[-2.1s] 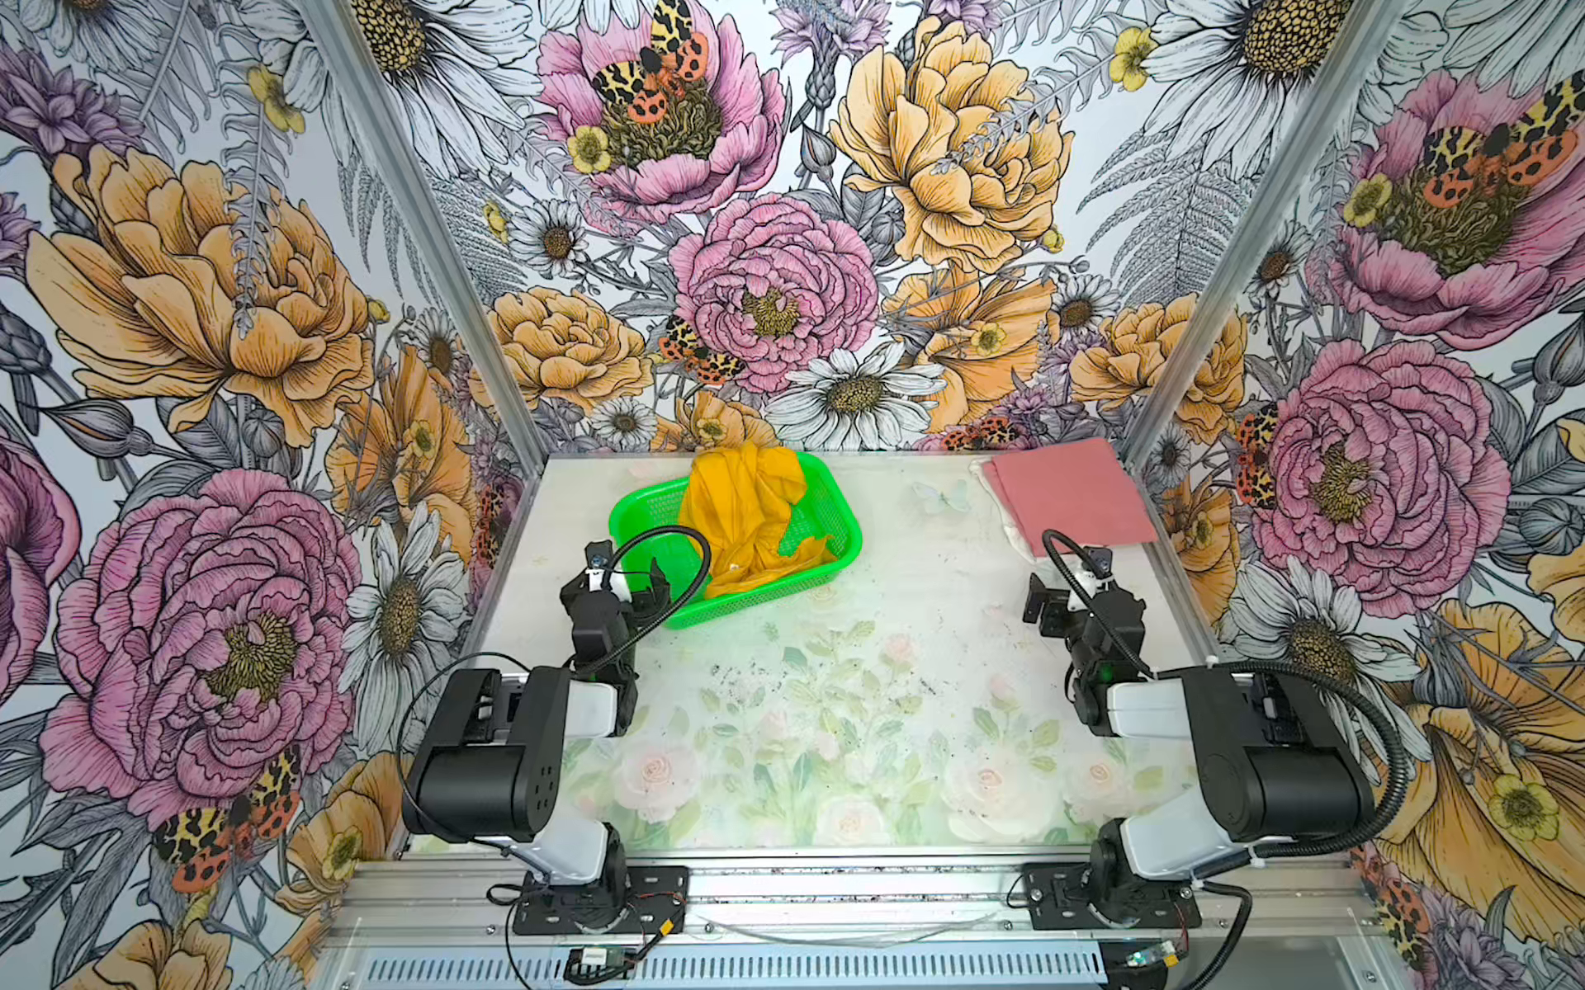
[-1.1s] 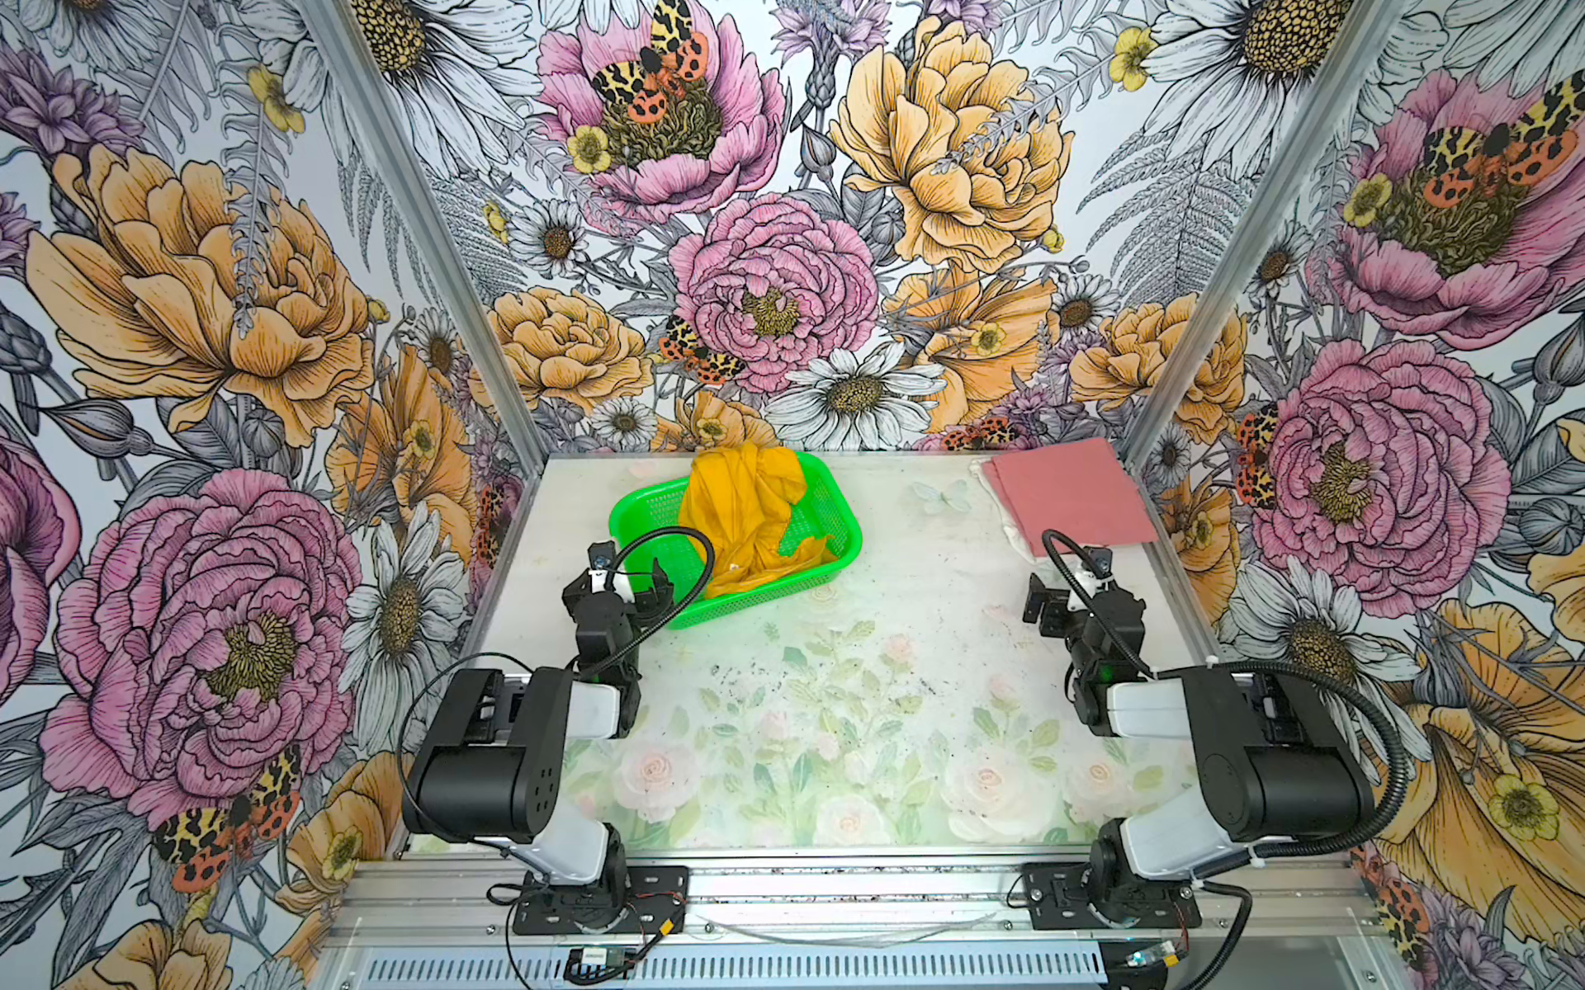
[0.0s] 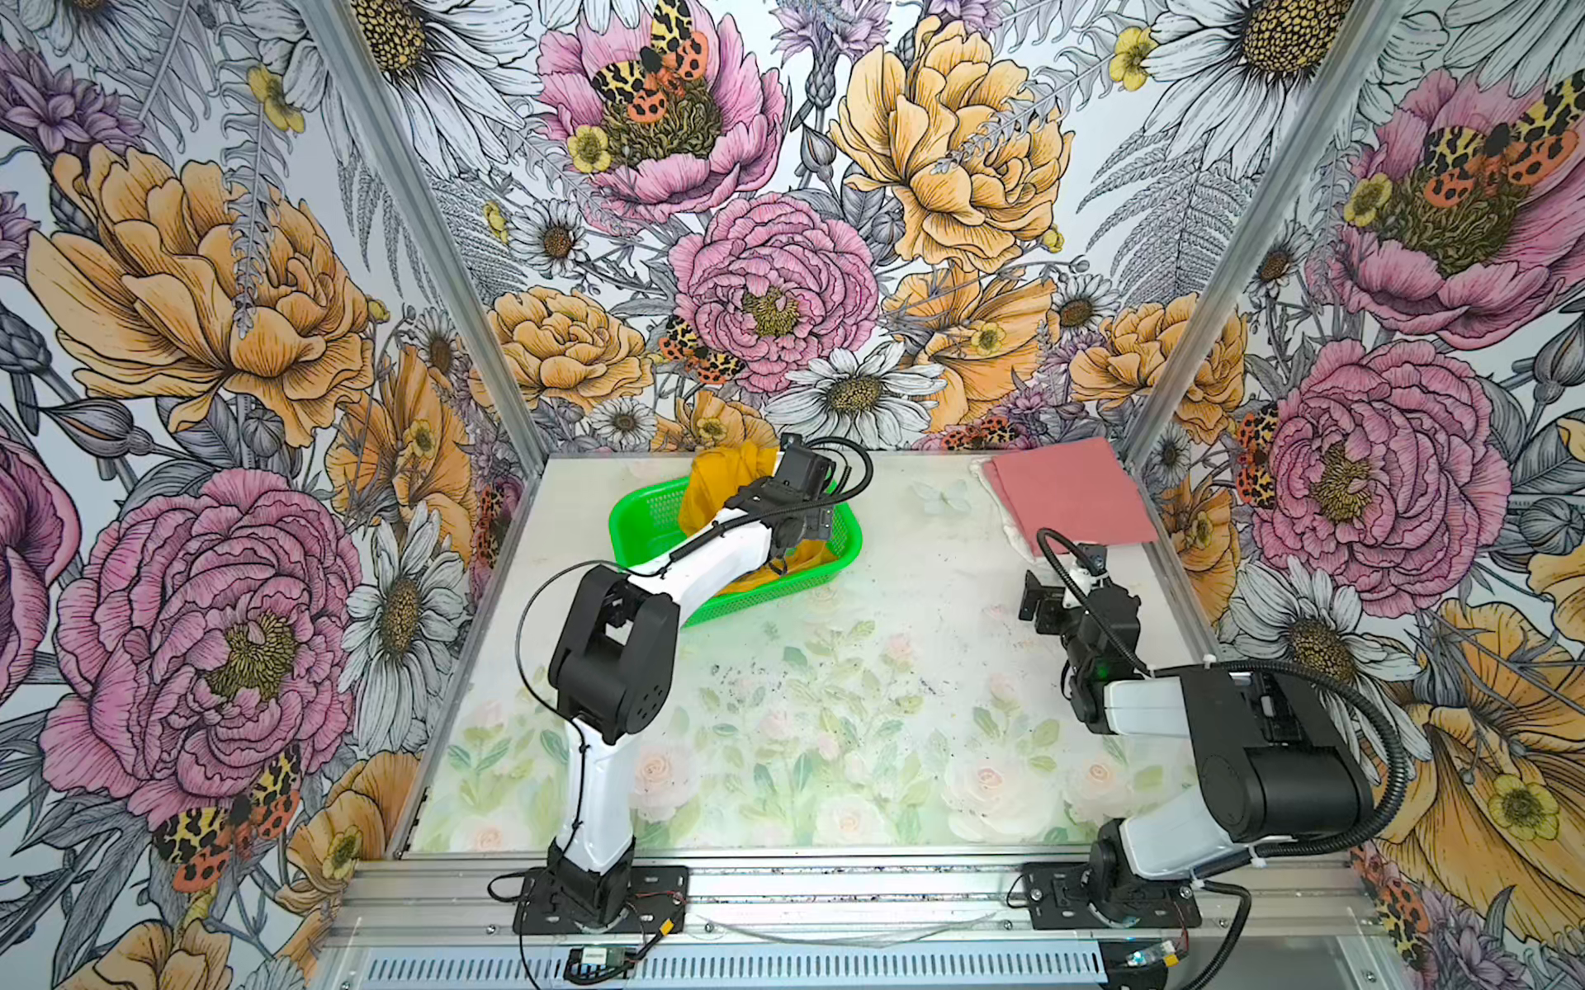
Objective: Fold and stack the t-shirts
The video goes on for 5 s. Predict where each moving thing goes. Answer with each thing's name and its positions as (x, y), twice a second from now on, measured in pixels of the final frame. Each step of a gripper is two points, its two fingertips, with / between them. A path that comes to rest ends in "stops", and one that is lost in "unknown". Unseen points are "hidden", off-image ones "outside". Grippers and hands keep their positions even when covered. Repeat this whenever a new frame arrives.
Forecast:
yellow t-shirt: (748, 517) (758, 515) (788, 500) (826, 509) (900, 608) (1062, 552) (1074, 576) (1028, 591) (954, 602) (844, 612) (901, 609)
green plastic basket: (736, 537) (736, 537) (736, 537) (736, 537) (736, 537) (736, 537) (723, 529) (666, 512) (603, 497) (580, 502) (577, 502)
robot's left gripper: (755, 503)/(813, 508) (730, 507)/(769, 502) (761, 466)/(764, 466) (869, 415)/(872, 416) (895, 480)/(914, 493) (840, 534)/(891, 541) (885, 561)/(938, 558) (765, 533)/(816, 515) (671, 515)/(718, 488) (628, 490)/(678, 457) (609, 523)/(660, 490)
robot's right gripper: (1032, 574)/(1093, 579) (1032, 573)/(1093, 578) (1018, 554)/(1080, 552) (956, 558)/(1012, 532) (897, 554)/(903, 548) (1095, 516)/(1099, 516) (1128, 537)/(1133, 538) (1069, 536)/(1073, 536) (1025, 538)/(1028, 538) (849, 549)/(852, 548) (961, 511)/(1030, 516)

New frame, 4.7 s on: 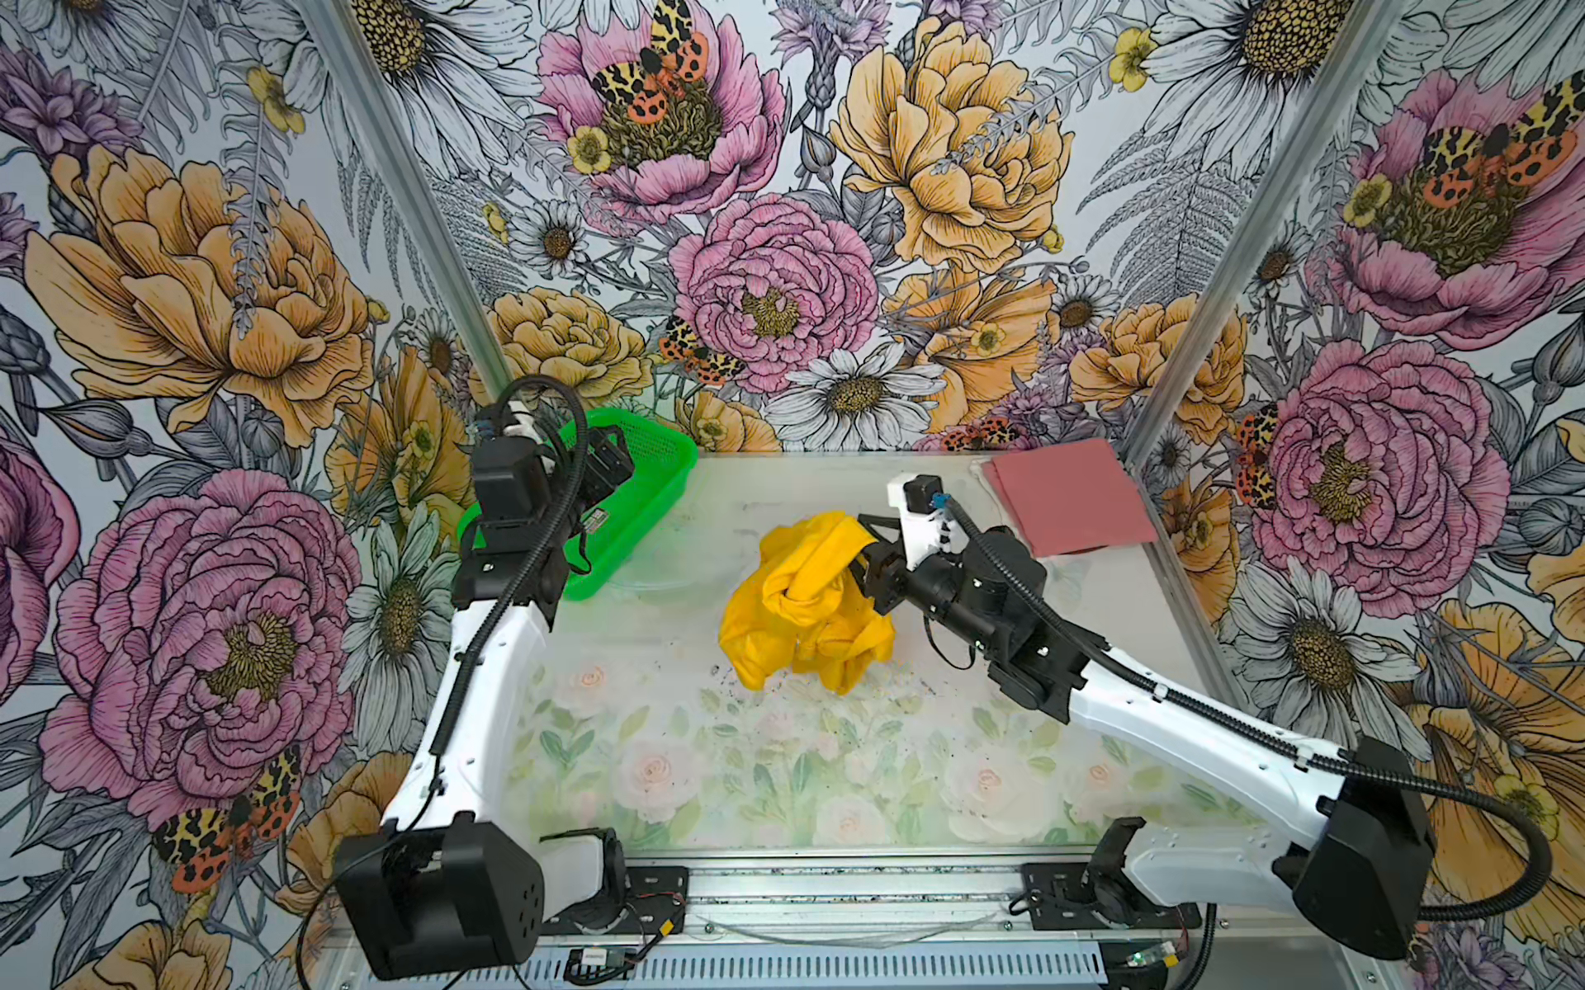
yellow t-shirt: (805, 606) (949, 611) (961, 618) (963, 616) (963, 616) (962, 616) (961, 616) (959, 616) (963, 604) (967, 589) (950, 552)
robot's left gripper: (570, 468)/(621, 431) (658, 558)/(711, 532) (694, 572)/(746, 550) (699, 576)/(750, 554) (700, 574)/(751, 553) (699, 577)/(750, 556) (699, 580)/(749, 558) (698, 580)/(748, 558) (698, 583)/(748, 561) (730, 573)/(775, 555) (801, 595)/(835, 594)
robot's right gripper: (838, 530)/(863, 516) (942, 549)/(1008, 549) (896, 548)/(954, 542) (1044, 633)/(1090, 658) (1028, 645)/(1049, 657) (1020, 593)/(1030, 598) (969, 625)/(993, 632) (983, 629)/(985, 629) (997, 611)/(998, 611) (1003, 464)/(1005, 464) (971, 359)/(972, 358)

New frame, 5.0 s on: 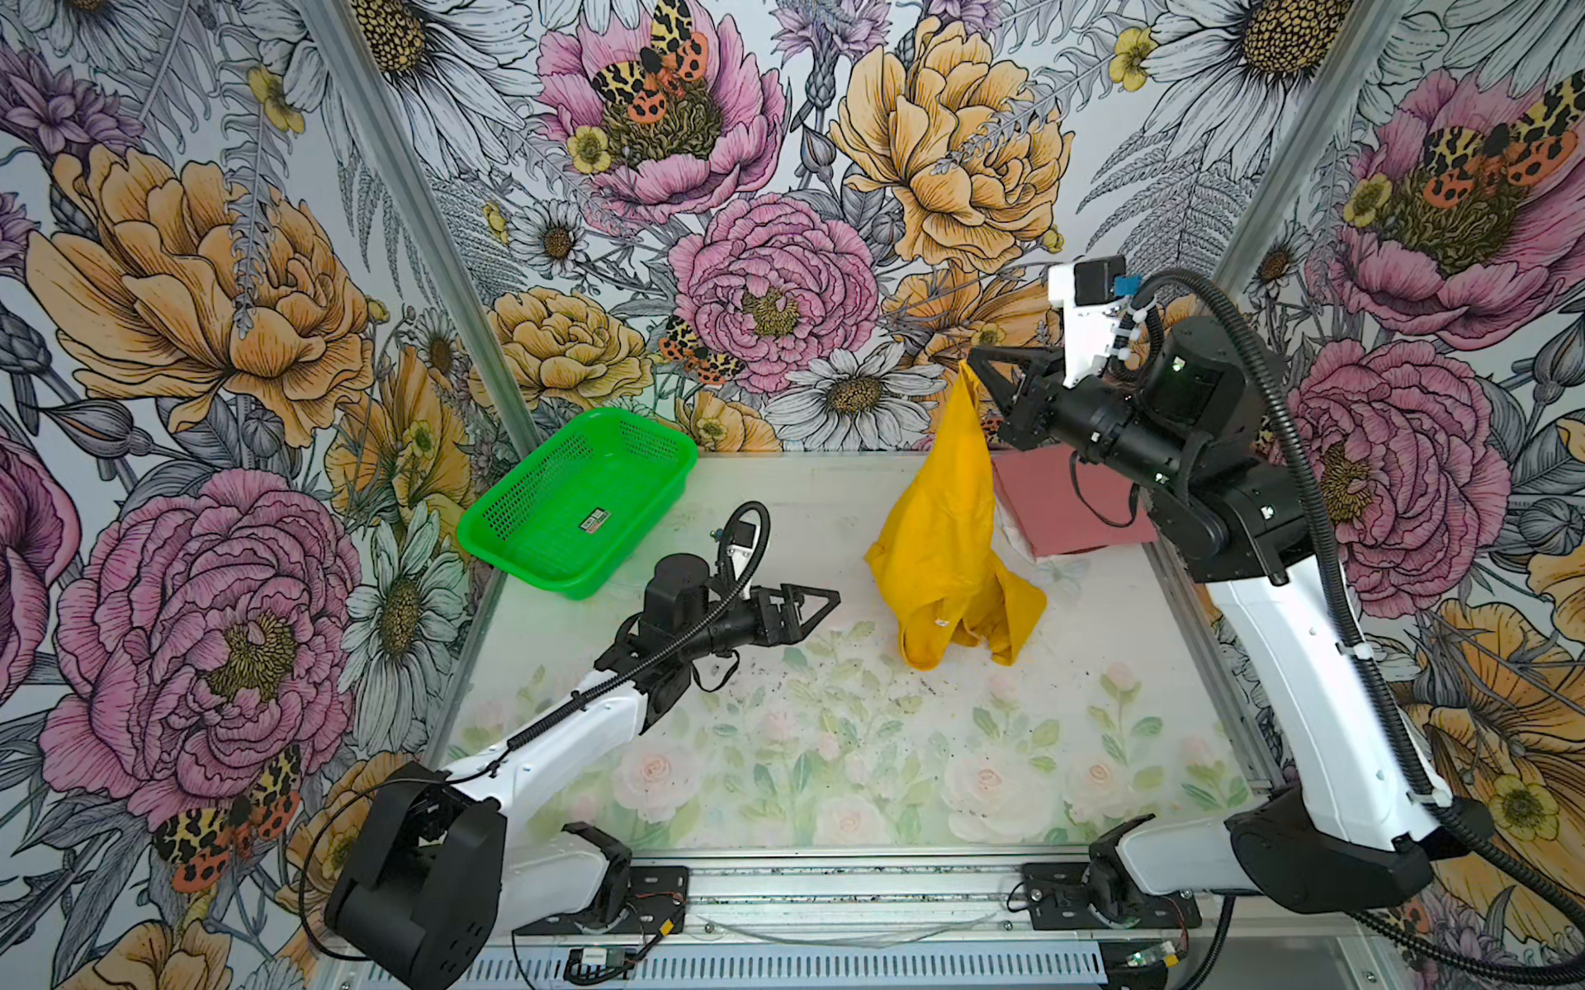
yellow t-shirt: (948, 549) (913, 558) (834, 536) (854, 532) (917, 610) (946, 644) (885, 627) (859, 603) (876, 589) (854, 607) (852, 650)
robot's left gripper: (805, 599)/(838, 599) (859, 611)/(908, 632) (764, 527)/(817, 525) (738, 485)/(798, 485) (748, 613)/(802, 607) (838, 678)/(845, 678) (804, 564)/(805, 564) (709, 546)/(710, 546) (700, 524)/(702, 524) (697, 525)/(699, 525) (717, 485)/(719, 485)
robot's right gripper: (972, 354)/(973, 353) (913, 347)/(915, 346) (899, 354)/(901, 353) (1018, 418)/(1021, 418) (1131, 517)/(1133, 518) (1092, 553)/(1094, 553) (1142, 536)/(1144, 536) (1153, 529)/(1155, 530) (1166, 511)/(1168, 511) (1164, 500)/(1166, 500) (1028, 381)/(1030, 381)

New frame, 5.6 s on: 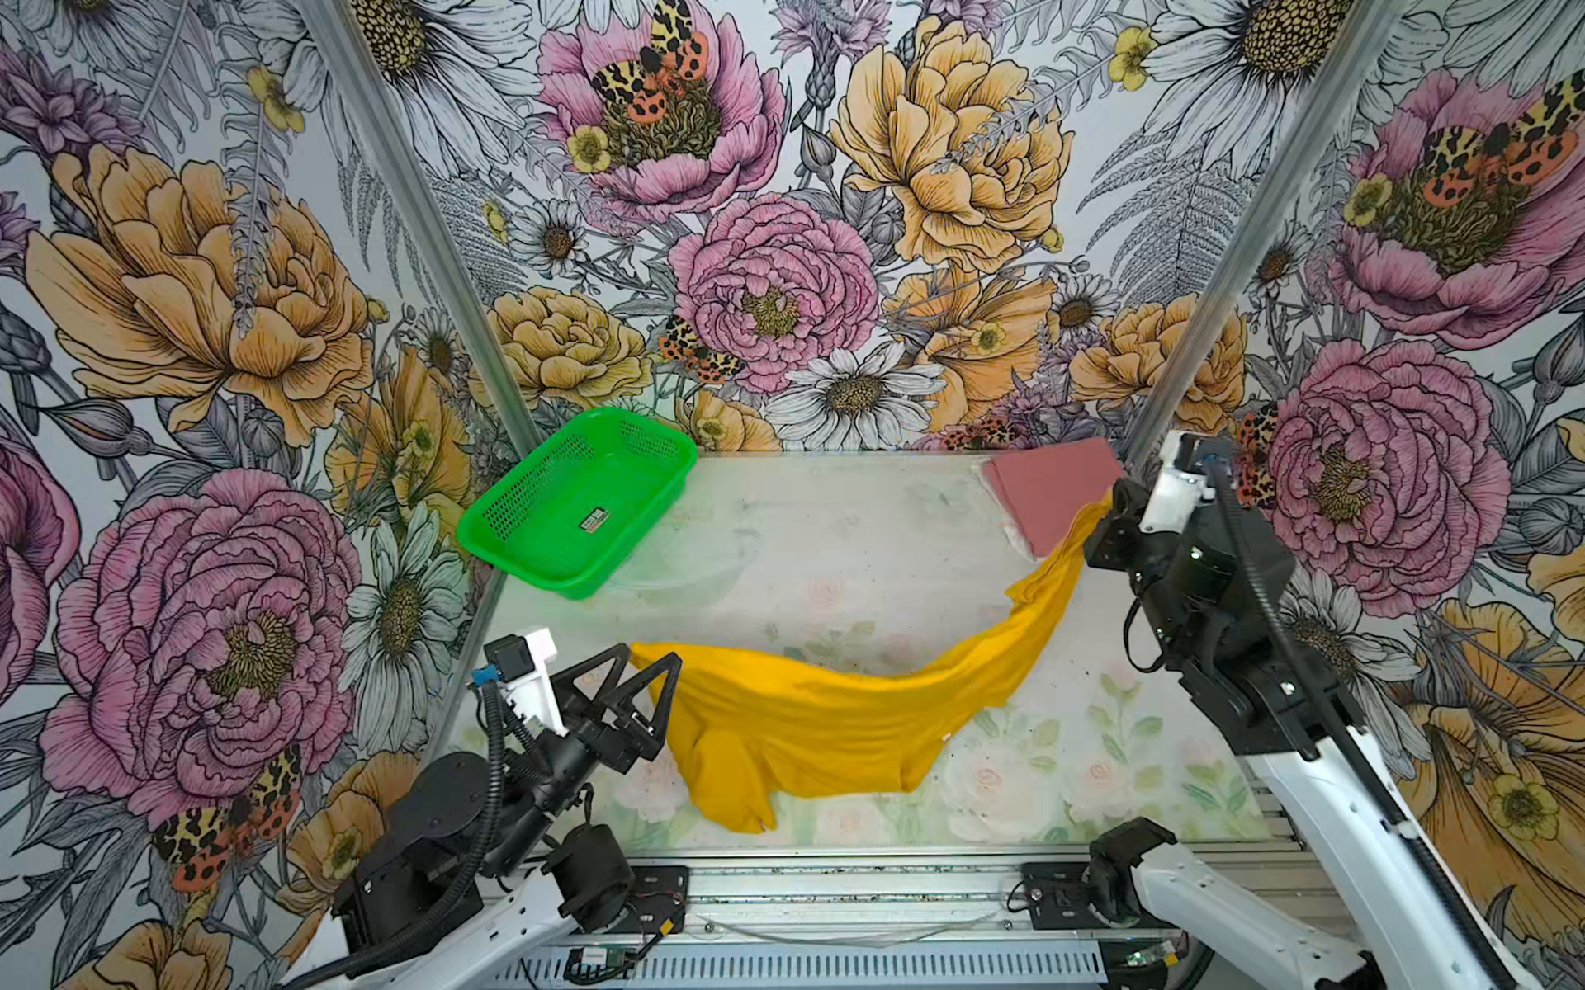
yellow t-shirt: (849, 710) (874, 661) (822, 582) (911, 643) (909, 656) (909, 656) (911, 656) (862, 634) (782, 530) (813, 546) (810, 536)
robot's left gripper: (630, 648)/(680, 657) (656, 632)/(720, 636) (629, 577)/(676, 549) (700, 574)/(744, 557) (770, 670)/(807, 663) (758, 706)/(791, 698) (787, 701)/(790, 700) (735, 572)/(736, 571) (701, 429)/(702, 429) (685, 448)/(686, 447) (664, 400)/(664, 399)
robot's right gripper: (1119, 482)/(1121, 483) (1009, 388)/(1011, 388) (890, 284)/(891, 283) (1109, 475)/(1110, 475) (1081, 565)/(1083, 566) (1081, 561)/(1082, 562) (1082, 561)/(1084, 561) (1095, 529)/(1097, 529) (1123, 492)/(1124, 493) (1125, 489)/(1127, 490) (1119, 471)/(1120, 472)

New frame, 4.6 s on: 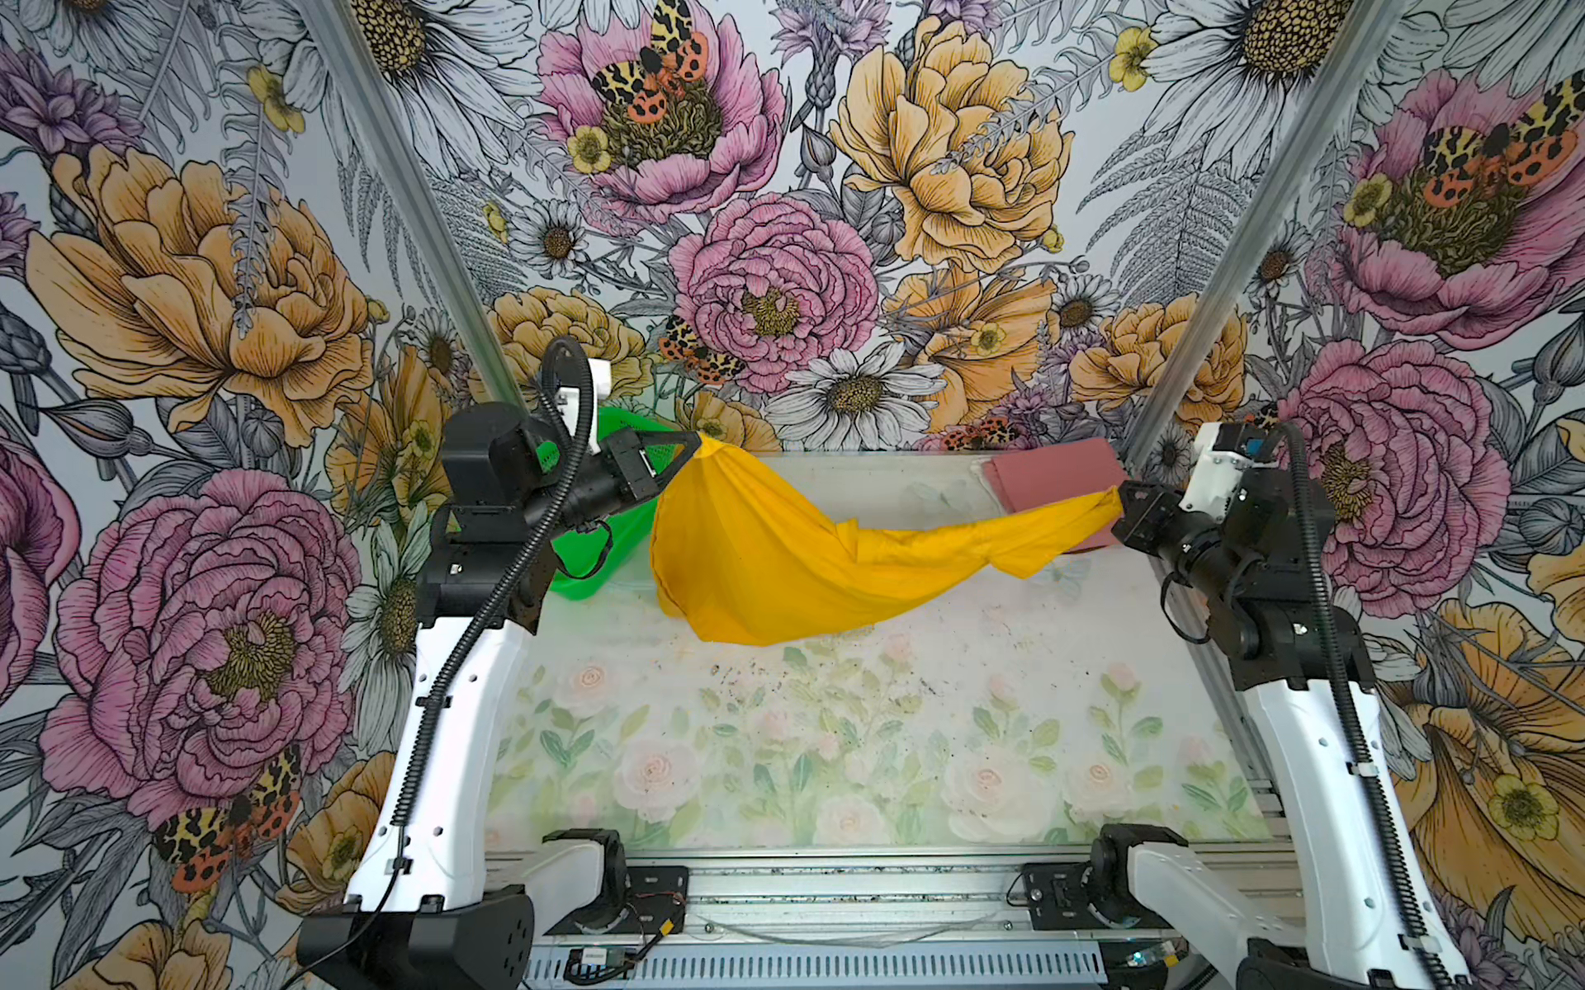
yellow t-shirt: (820, 549) (807, 532) (852, 517) (877, 464) (885, 406) (878, 465) (868, 604) (857, 710) (849, 686) stops
robot's left gripper: (694, 438)/(695, 437) (654, 401)/(655, 400) (597, 367)/(597, 366) (707, 314)/(707, 313) (626, 252)/(627, 251) (498, 275)/(499, 276) (601, 381)/(602, 380) (703, 530)/(704, 529) (703, 492)/(704, 491) stops
robot's right gripper: (1127, 485)/(1129, 485) (1124, 477)/(1126, 477) (1175, 442)/(1176, 442) (1108, 350)/(1109, 351) (1201, 243)/(1203, 244) (1500, 272)/(1502, 272) (1173, 329)/(1174, 329) (1000, 514)/(1000, 514) (998, 454)/(999, 455) (1004, 471)/(1005, 471) (1002, 524)/(1003, 524)

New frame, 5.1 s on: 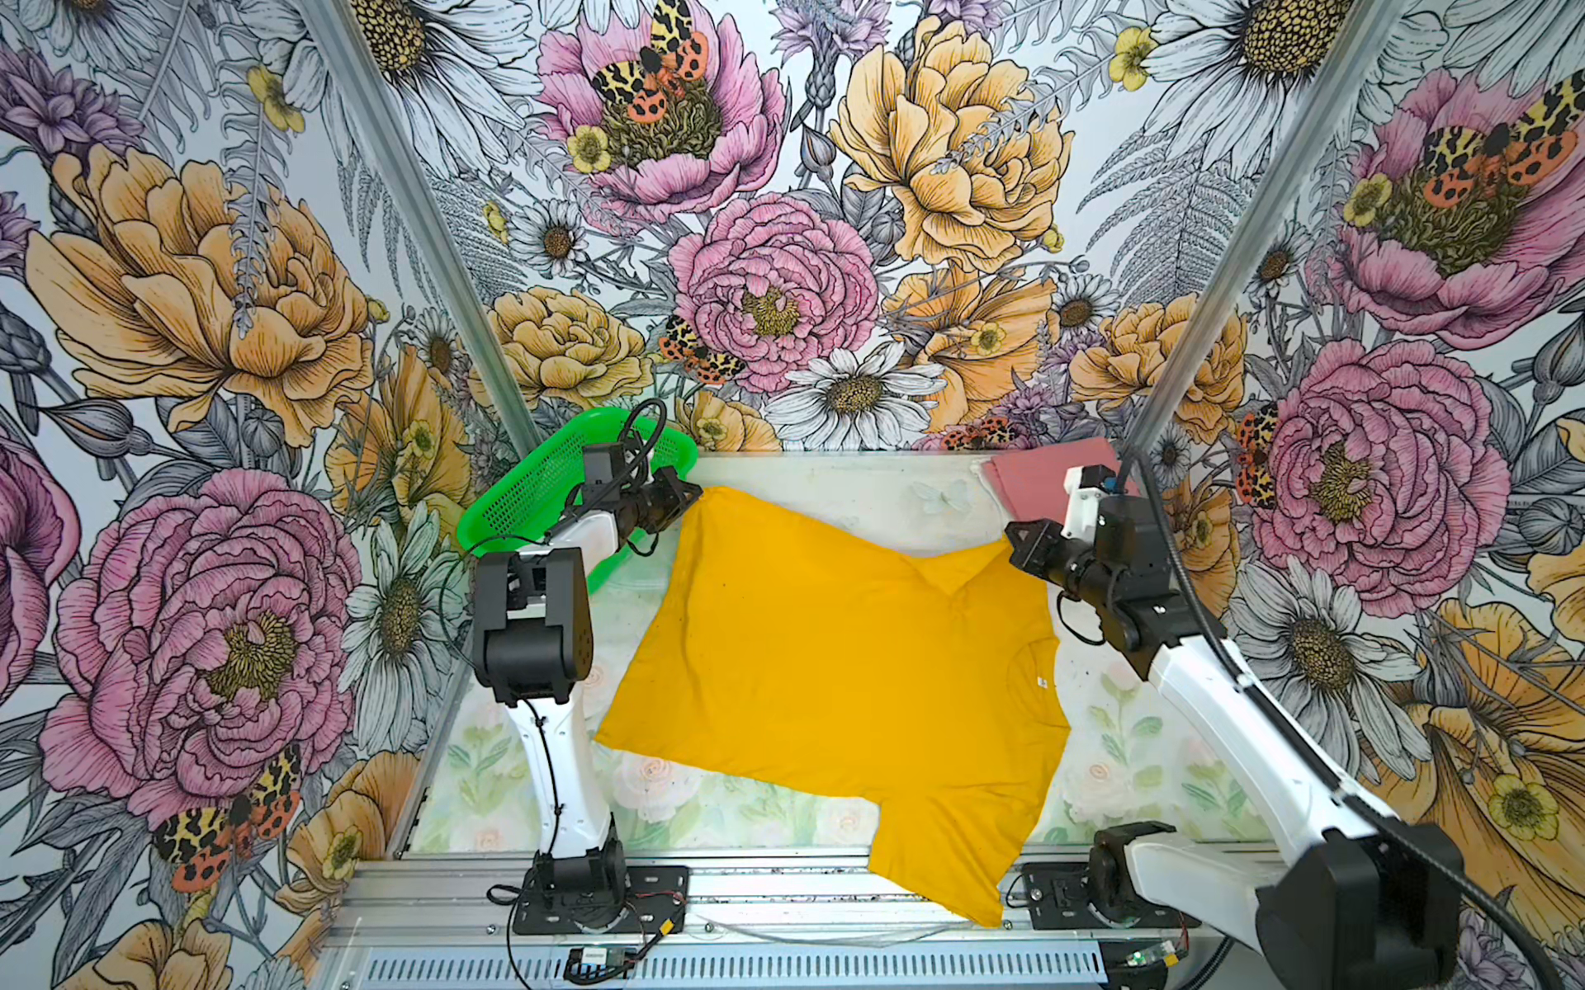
yellow t-shirt: (840, 678) (844, 692) (850, 709) (852, 715) (852, 715) (853, 715) (854, 715) (866, 696) (873, 683) stops
robot's left gripper: (700, 490)/(701, 489) (686, 511)/(687, 510) (670, 532)/(671, 531) (658, 576)/(659, 575) (644, 590)/(665, 564) (670, 562)/(702, 535) (696, 611)/(730, 583) (693, 627)/(728, 598) (668, 607)/(704, 578) (641, 621)/(674, 592) (643, 617)/(669, 595)
robot's right gripper: (1011, 527)/(1012, 527) (1012, 626)/(1013, 627) (1003, 680)/(1004, 680) (988, 724)/(989, 725) (964, 732)/(999, 737) (1001, 656)/(1053, 682) (996, 635)/(1042, 661) (1013, 594)/(1024, 599) (1003, 535)/(1056, 556) (977, 646)/(1025, 657) (980, 711)/(1019, 720)

